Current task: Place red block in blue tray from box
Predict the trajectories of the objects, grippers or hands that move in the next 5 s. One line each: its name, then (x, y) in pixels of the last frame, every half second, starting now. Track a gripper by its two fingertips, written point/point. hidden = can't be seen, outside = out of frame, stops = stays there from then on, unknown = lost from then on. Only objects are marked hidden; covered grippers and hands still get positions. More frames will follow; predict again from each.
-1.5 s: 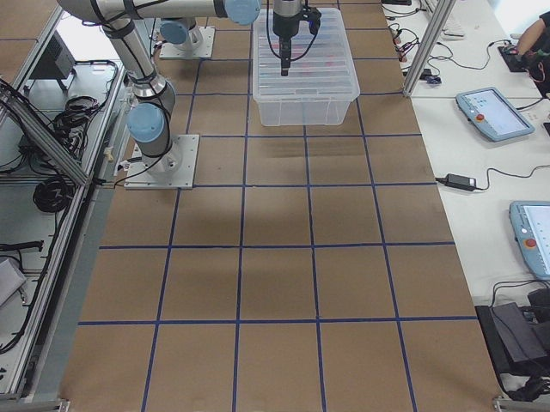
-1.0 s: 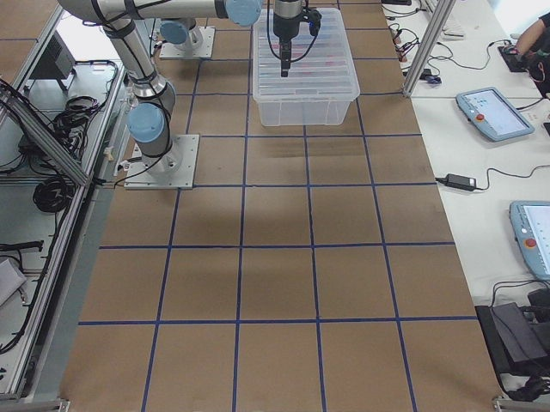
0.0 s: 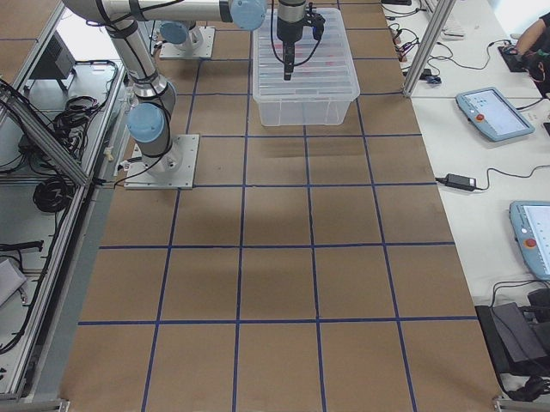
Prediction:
clear plastic box lid: (304, 51) (304, 51) (304, 51) (304, 51) (304, 51) (305, 53) (305, 56) (307, 67) (308, 77) (309, 84) (309, 91)
robot's left gripper: outside outside outside outside outside outside outside outside outside outside (299, 2)/(299, 13)
robot's right gripper: (286, 62)/(287, 79) (289, 71)/(290, 88) (293, 79)/(294, 96) (304, 89)/(306, 106) (306, 94)/(308, 111) (307, 96)/(308, 113) (309, 100)/(310, 117) (312, 115)/(315, 133) (314, 129)/(319, 147) (314, 140)/(321, 158) (315, 145)/(322, 163)

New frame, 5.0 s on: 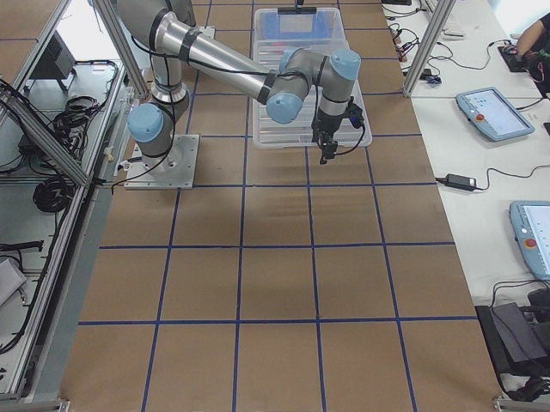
robot's left gripper: (299, 1)/(298, 12) (302, 19)/(301, 30) (303, 28)/(303, 39) (302, 35)/(304, 46) (302, 43)/(304, 53) (297, 48)/(300, 58) (298, 51)/(300, 56) (303, 38)/(304, 42) (304, 11)/(306, 15) outside (303, 5)/(303, 7)
robot's right gripper: (315, 145)/(322, 163) (315, 143)/(323, 162) (316, 127)/(323, 146) (312, 116)/(317, 136) stops

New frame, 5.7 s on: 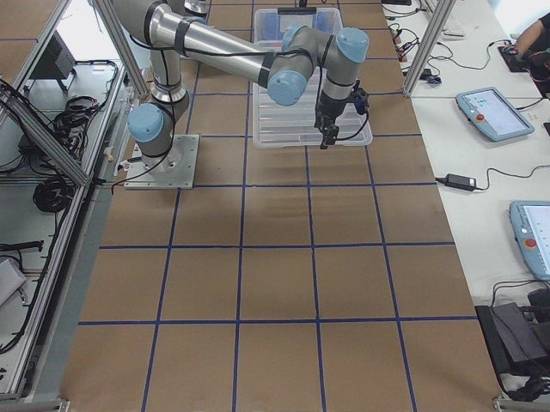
clear plastic box lid: (309, 91) (309, 91) (309, 91) (309, 90) (309, 90) (309, 85) (308, 79) (308, 72) (307, 65) (306, 58) (305, 53)
robot's left gripper: (300, 15)/(300, 20) outside outside outside outside outside outside outside stops
robot's right gripper: (318, 129)/(323, 149) (321, 142)/(327, 162) (317, 154)/(321, 175) (311, 154)/(315, 174) (310, 150)/(314, 171) (312, 142)/(316, 162) (312, 132)/(315, 152) (310, 127)/(312, 146) (310, 120)/(311, 139) (310, 109)/(309, 127) (309, 104)/(309, 122)

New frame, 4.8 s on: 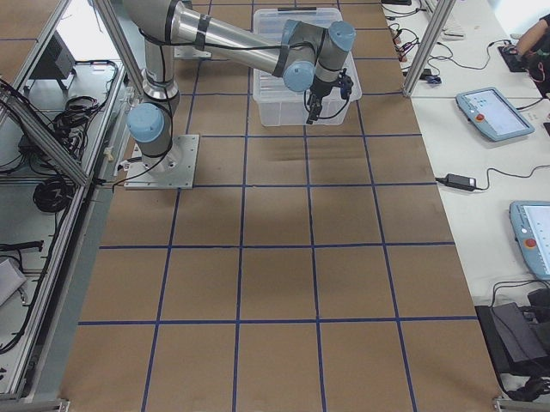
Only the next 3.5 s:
robot's right gripper: (309, 105)/(309, 123) (309, 102)/(309, 120) (311, 87)/(310, 105) (298, 66)/(295, 84) (294, 63)/(291, 81) (289, 62)/(286, 80) (282, 61)/(279, 78) (282, 62)/(278, 80)

